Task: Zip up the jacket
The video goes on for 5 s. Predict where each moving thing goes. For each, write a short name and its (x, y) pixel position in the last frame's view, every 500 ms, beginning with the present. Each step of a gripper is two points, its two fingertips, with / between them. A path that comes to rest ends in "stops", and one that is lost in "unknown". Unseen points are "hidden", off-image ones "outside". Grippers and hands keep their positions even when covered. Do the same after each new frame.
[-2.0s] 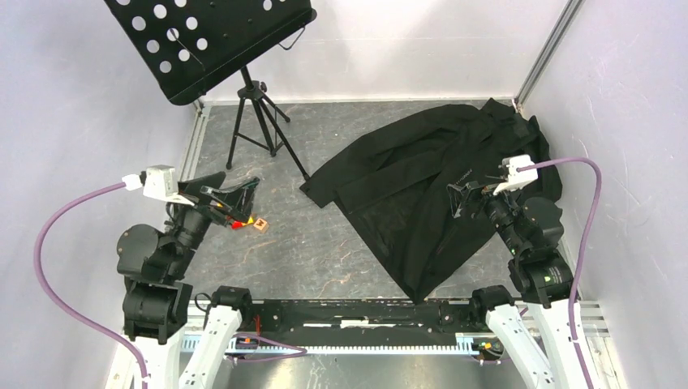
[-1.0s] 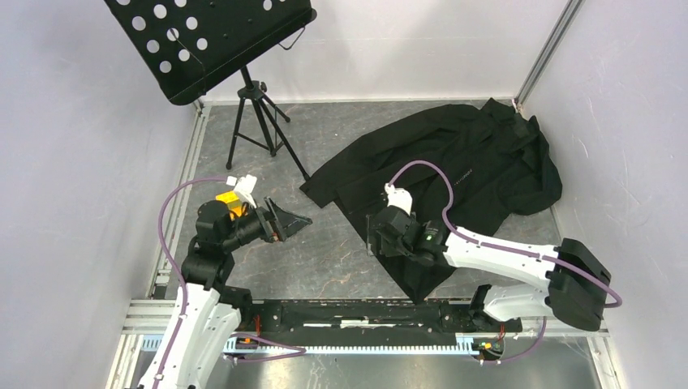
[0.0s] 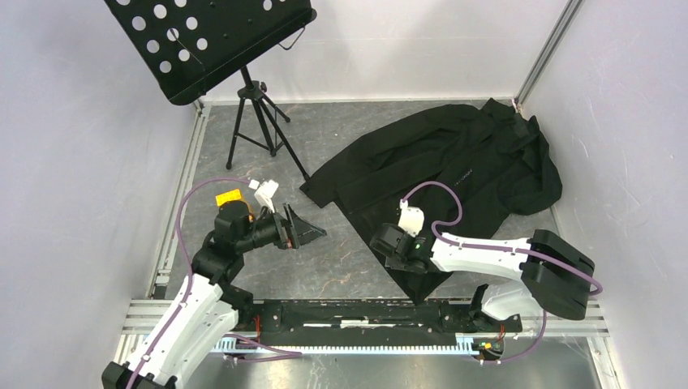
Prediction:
robot's left gripper: (311, 232)/(325, 232) (328, 236)/(341, 236) (355, 243)/(366, 242) (372, 248)/(379, 248) (373, 261)/(380, 267) (370, 254)/(378, 255) (377, 252)/(379, 252) (371, 259)/(371, 259) stops
robot's right gripper: (392, 258)/(400, 259) (388, 251)/(388, 251) (378, 251)/(378, 251) (377, 247)/(377, 247) (380, 244)/(380, 244) (380, 240)/(380, 240) (379, 236)/(379, 236) (379, 251)/(385, 248) (378, 257)/(390, 256) (372, 254)/(380, 254) (369, 247)/(374, 249)

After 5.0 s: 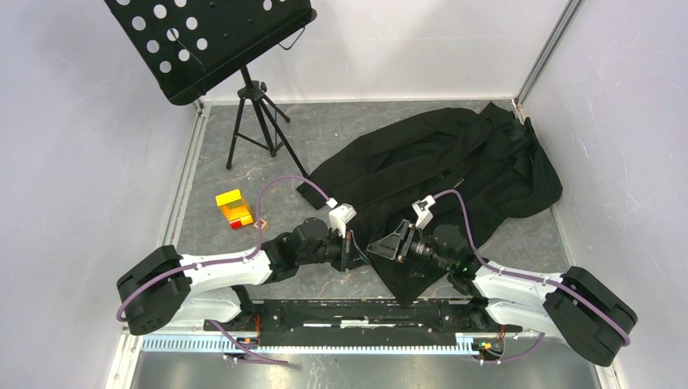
robot's left gripper: (369, 261)/(369, 261) (369, 261)/(369, 261) (360, 254)/(376, 264) (335, 209)/(354, 210) (341, 194)/(355, 200) (348, 197)/(360, 208) (346, 200)/(355, 210) (351, 204)/(353, 206) (347, 196)/(356, 207) stops
robot's right gripper: (368, 246)/(373, 248) (371, 247)/(372, 247) (374, 236)/(374, 235) (376, 238)/(376, 237) (380, 242)/(380, 241) stops

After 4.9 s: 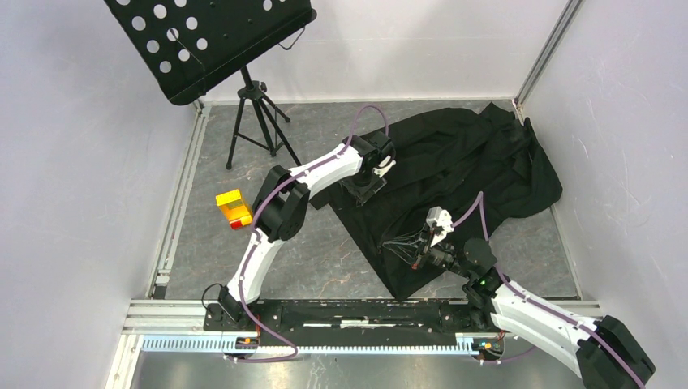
robot's left gripper: (344, 193)/(357, 205) (348, 196)/(353, 201) (350, 193)/(353, 196) (351, 193)/(352, 194) (355, 184)/(355, 184) (369, 195)/(369, 195) (373, 192)/(373, 192) (376, 199)/(376, 199) (379, 201)/(379, 201) stops
robot's right gripper: (384, 242)/(384, 242) (384, 242)/(384, 242) (383, 242)/(383, 242) (384, 241)/(384, 241) (385, 245)/(385, 245) (384, 239)/(384, 239) (386, 226)/(386, 226) (389, 220)/(389, 220) stops

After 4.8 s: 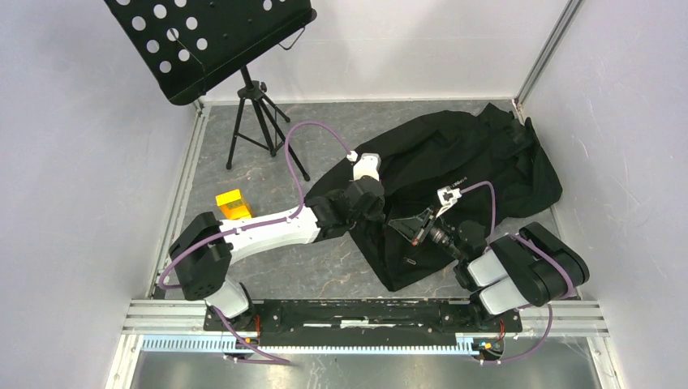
robot's left gripper: (381, 202)/(381, 202) (382, 202)/(382, 202) (382, 203)/(382, 203) (383, 203)/(383, 203) (384, 203)/(384, 203) (383, 203)/(386, 203) (359, 209)/(385, 210) (364, 230)/(375, 222) (377, 224)/(382, 215) stops

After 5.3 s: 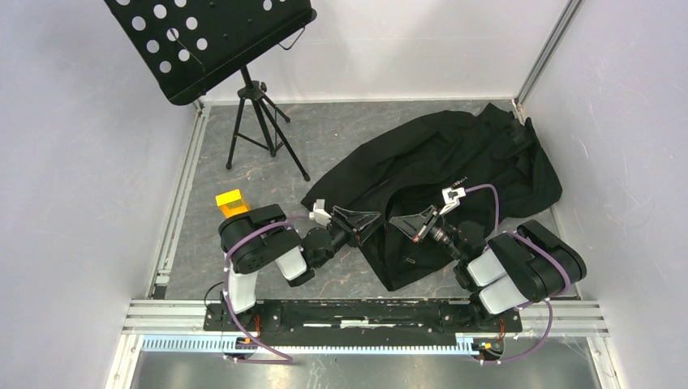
robot's left gripper: (379, 220)/(380, 213) (381, 220)/(381, 219) (381, 221)/(381, 221) (380, 222)/(380, 222) (380, 227)/(380, 227) (375, 239)/(375, 239) (373, 243)/(373, 243) (371, 243)/(371, 243) stops
robot's right gripper: (393, 217)/(393, 217) (392, 218)/(392, 218) (393, 217)/(393, 217) (393, 216)/(393, 216) (392, 218)/(392, 218) (394, 222)/(400, 223) (382, 236)/(399, 218) (374, 261)/(381, 232) (376, 266)/(373, 247) (372, 261)/(368, 250) (369, 258)/(366, 251)

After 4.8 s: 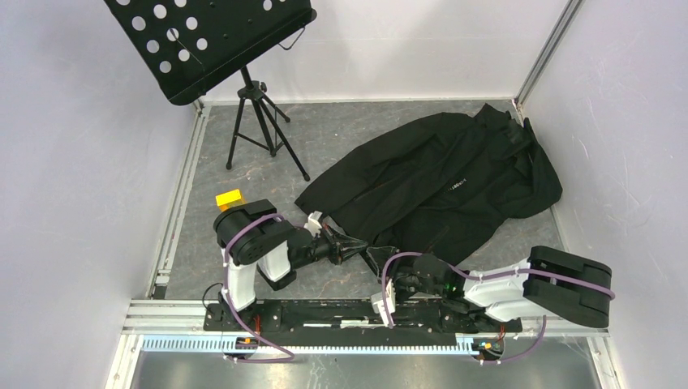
black jacket: (436, 192) (436, 192) (436, 193) (435, 194) (435, 195) (429, 202) (425, 206) stops
robot's left gripper: (368, 244)/(368, 244) (367, 244)/(367, 244) (367, 244)/(367, 244) (365, 246)/(365, 246) (363, 239)/(363, 239) (340, 242)/(340, 242) (330, 247)/(330, 247) (335, 253)/(335, 253) (327, 255)/(345, 253) (300, 177)/(325, 184) (205, 132)/(219, 153)
robot's right gripper: (369, 260)/(366, 250) (367, 257)/(365, 251) (365, 255)/(364, 251) (364, 249)/(364, 249) (374, 215)/(374, 215) (415, 194)/(415, 194) (475, 156)/(475, 156) (517, 136)/(517, 136) (500, 127)/(533, 129) (468, 135)/(507, 130) (561, 144)/(626, 139)

